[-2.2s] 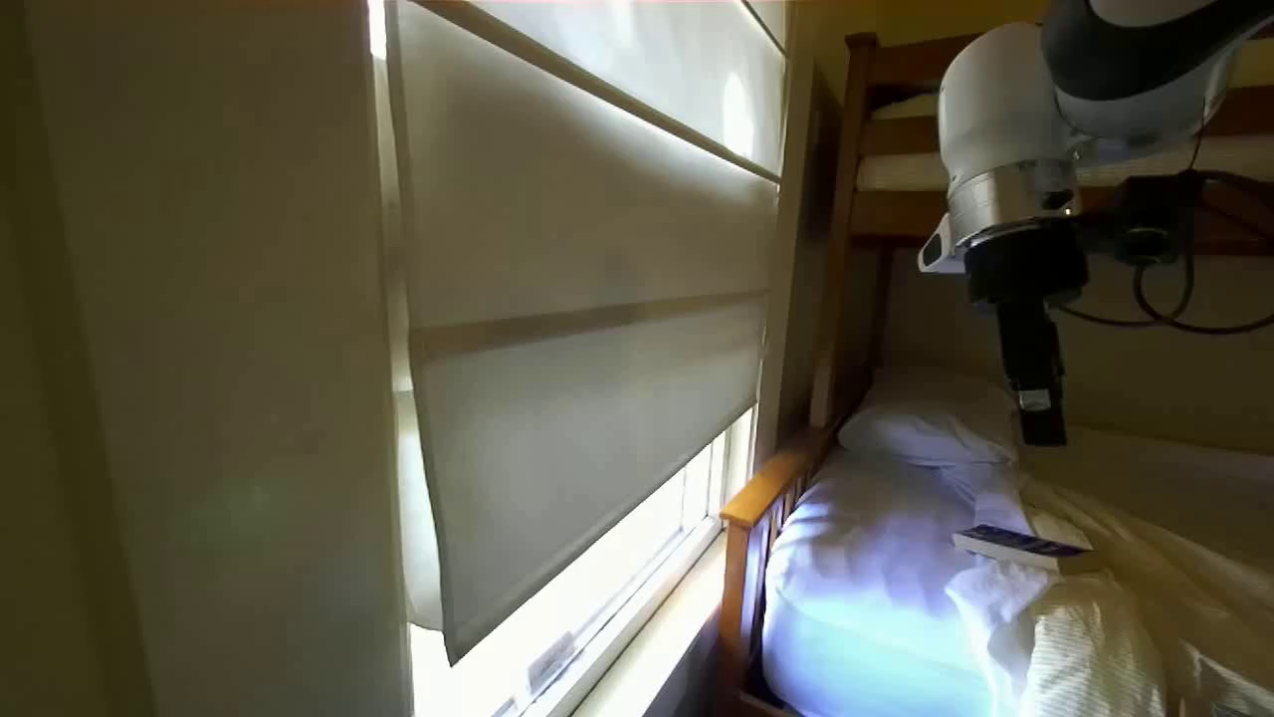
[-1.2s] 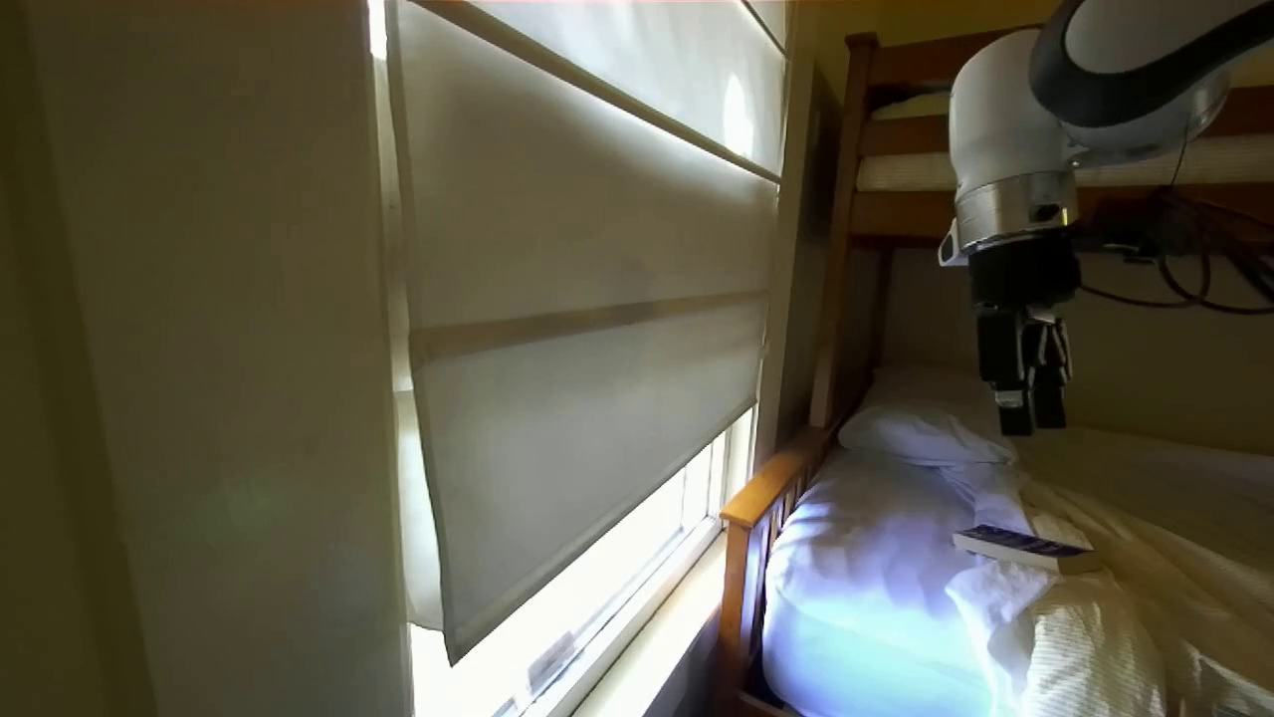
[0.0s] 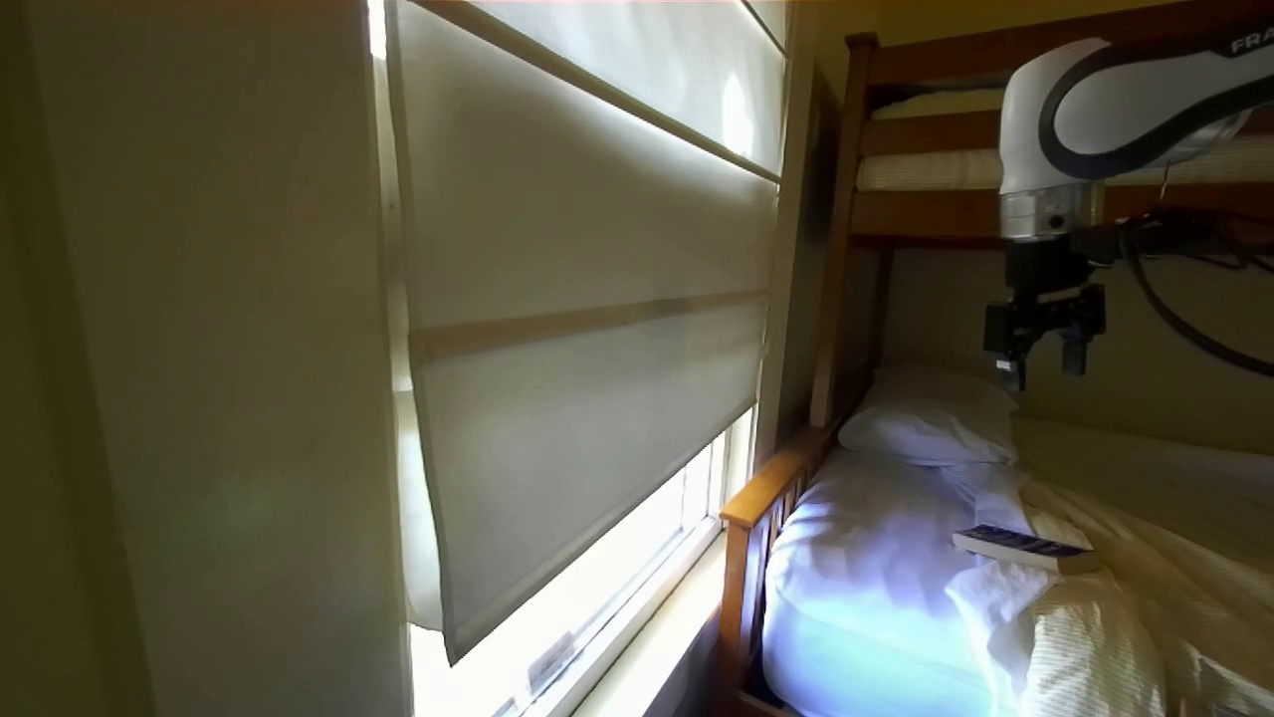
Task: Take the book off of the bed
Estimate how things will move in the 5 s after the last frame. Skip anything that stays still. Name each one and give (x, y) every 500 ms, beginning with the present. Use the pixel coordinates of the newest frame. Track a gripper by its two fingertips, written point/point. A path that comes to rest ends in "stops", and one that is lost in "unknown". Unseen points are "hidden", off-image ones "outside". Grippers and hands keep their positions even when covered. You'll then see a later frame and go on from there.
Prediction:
gripper: (1071, 372)/(1015, 388) (1016, 362)/(962, 380) (1060, 386)/(1002, 405) (1062, 390)/(1002, 408) (1050, 405)/(995, 433) (1012, 434)/(978, 472) (1009, 438)/(979, 476) (1011, 476)/(991, 515) (1003, 496)/(986, 535) (1008, 517)/(990, 556) (1017, 519)/(993, 557)

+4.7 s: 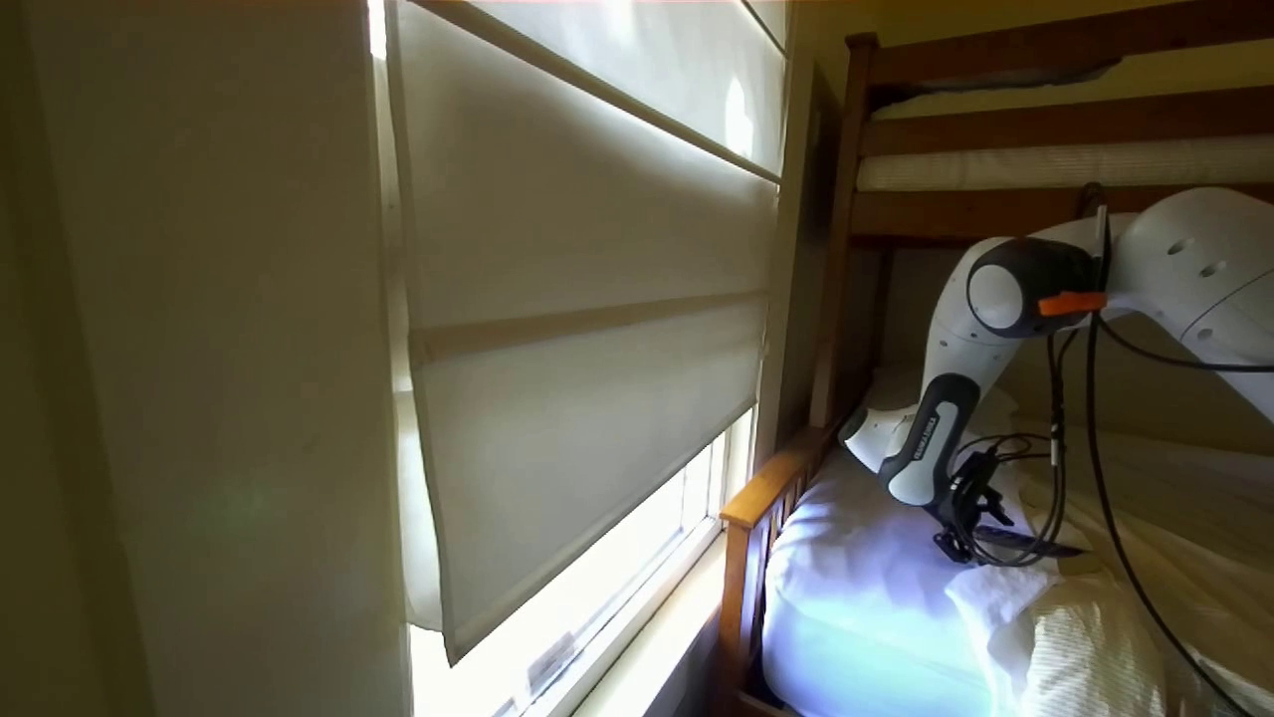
paperback book with dark cover: (1021, 548) (1021, 548) (1026, 546) (1016, 538) (992, 521) (954, 494) (921, 484) (900, 482) (884, 480) (860, 475) (833, 484)
gripper: (1007, 522)/(987, 561) (1037, 521)/(1012, 560) (1052, 533)/(1033, 569) (1018, 533)/(1012, 549) (1003, 523)/(1000, 539) (971, 496)/(969, 512) (906, 464)/(906, 481) (916, 480)/(917, 497) (903, 478)/(903, 495) (865, 462)/(868, 479) (848, 464)/(855, 481)

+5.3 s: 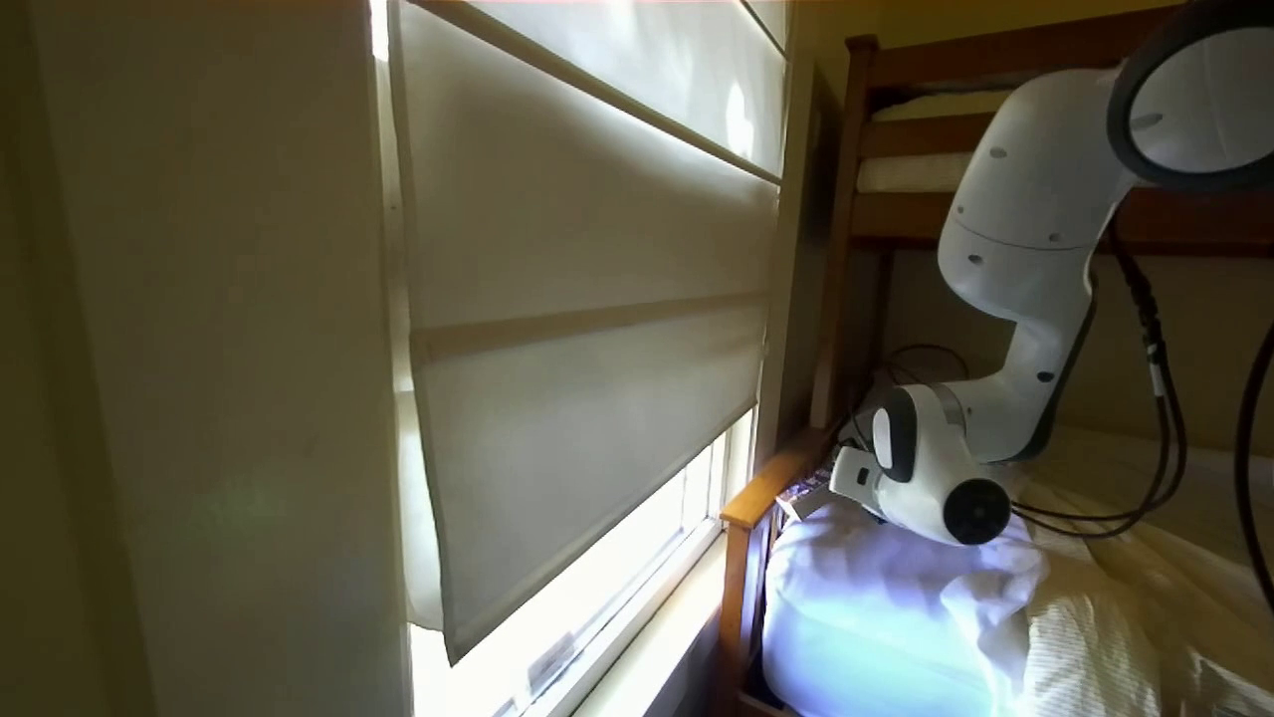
paperback book with dark cover: (822, 494) (799, 505) (774, 488) (764, 475) (754, 462) (789, 439) (837, 421) (844, 420) (841, 415) (850, 394) (873, 373)
gripper: (835, 466)/(843, 482) (812, 479)/(820, 497) (800, 461)/(805, 480) (800, 461)/(804, 481) (779, 442)/(780, 463) (819, 428)/(818, 449) (866, 411)/(865, 431) (870, 411)/(870, 432) (869, 411)/(869, 431) (872, 383)/(873, 404) (904, 358)/(908, 377)

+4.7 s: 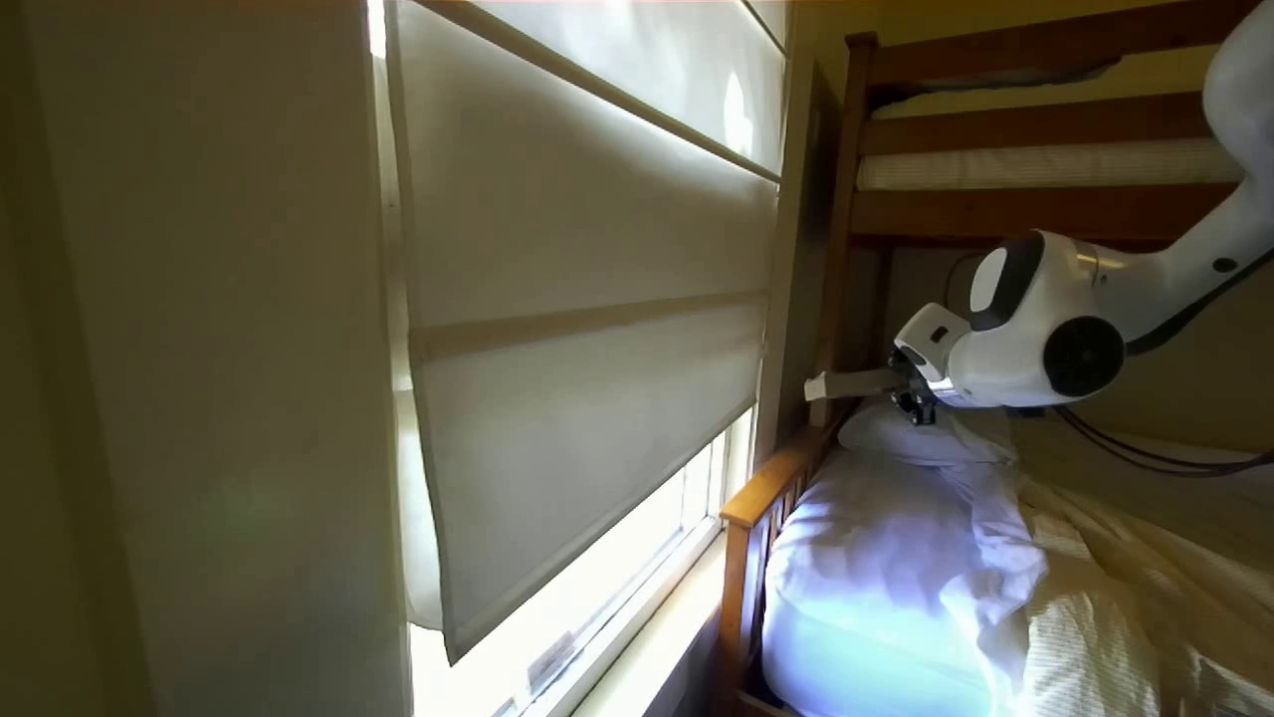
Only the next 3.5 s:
paperback book with dark cover: (856, 384) (882, 368) (849, 367) (813, 368) (808, 383) (805, 399) (827, 491) hidden
gripper: (883, 372)/(885, 392) (908, 351)/(914, 369) (844, 338)/(852, 355) (827, 347)/(836, 363) (836, 367)/(846, 383) (823, 378)/(835, 392) (843, 404)/(856, 418) (874, 417)/(887, 431)

